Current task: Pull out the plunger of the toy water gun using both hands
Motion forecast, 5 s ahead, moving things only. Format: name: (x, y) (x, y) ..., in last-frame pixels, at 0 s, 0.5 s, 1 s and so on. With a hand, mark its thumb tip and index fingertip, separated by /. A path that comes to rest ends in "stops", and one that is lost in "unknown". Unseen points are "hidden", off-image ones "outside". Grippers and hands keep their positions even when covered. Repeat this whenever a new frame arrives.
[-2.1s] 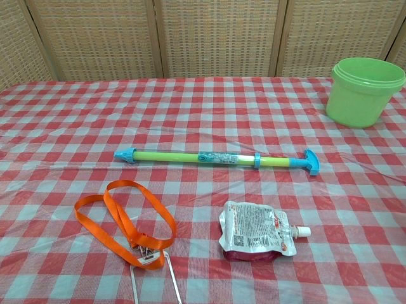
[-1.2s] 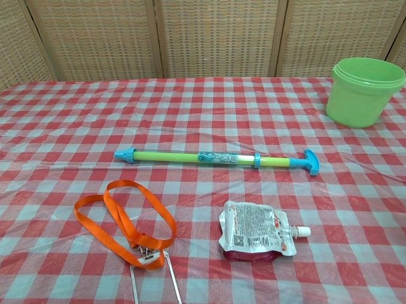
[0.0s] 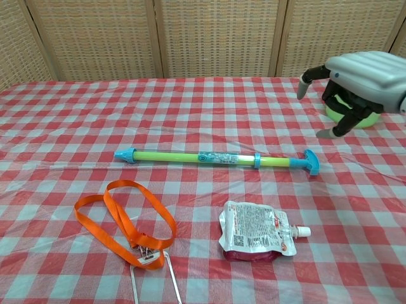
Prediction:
green and blue toy water gun: (218, 158) (218, 158) (218, 158) (218, 158) (218, 158) (218, 158) (213, 155) (211, 147) (207, 137) (202, 131) (198, 132)
left robot hand: outside outside outside outside outside outside outside outside outside (28, 125)/(49, 60) (77, 126)/(91, 80)
right robot hand: (317, 134)/(299, 98) (285, 147)/(273, 125) (280, 159)/(269, 143) (286, 168)/(274, 150) (289, 169)/(280, 154) (291, 167)/(286, 156) (289, 157)/(284, 146) (285, 143)/(282, 131) (279, 130)/(276, 118) (273, 126)/(270, 113) (269, 128)/(266, 116)

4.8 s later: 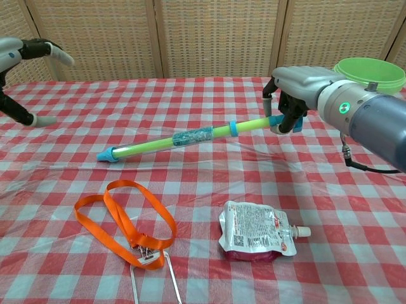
green and blue toy water gun: (200, 135) (193, 129) (193, 124) (194, 125) (195, 125) (196, 126) (197, 128) (197, 126) (193, 121) (186, 119) (180, 118)
left robot hand: (56, 120)/(73, 63) (109, 136)/(119, 105) (123, 143)/(131, 113) (121, 137)/(128, 116) (122, 137)/(129, 120) (127, 141)/(133, 125) (130, 144)/(134, 131) (129, 142)/(133, 130) (125, 138)/(128, 125) (117, 134)/(120, 121) (104, 133)/(108, 120)
right robot hand: (271, 129)/(268, 117) (265, 127)/(263, 115) (267, 123)/(265, 111) (269, 125)/(267, 113) (271, 126)/(269, 114) (272, 127)/(270, 114) (273, 129)/(271, 116) (274, 126)/(271, 113) (272, 121)/(270, 108) (270, 120)/(269, 107) (272, 119)/(273, 106)

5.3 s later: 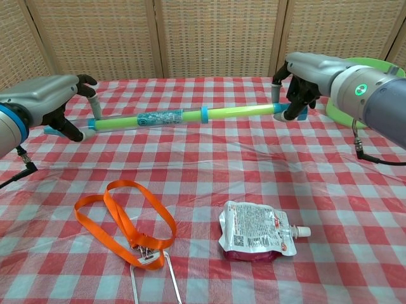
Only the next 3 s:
green and blue toy water gun: (176, 117) (171, 113) (179, 110) (190, 110) (202, 112) (207, 120) (204, 137)
left robot hand: (95, 132)/(99, 119) (73, 130)/(77, 117) (65, 129)/(70, 116) (68, 130)/(72, 117) (77, 131)/(81, 119) (85, 137)/(91, 110) (91, 147)/(103, 84)
right robot hand: (274, 116)/(275, 103) (289, 109)/(290, 97) (311, 104)/(312, 91) (331, 102)/(332, 90) (345, 103)/(346, 91) (355, 110)/(354, 90) (362, 129)/(357, 88)

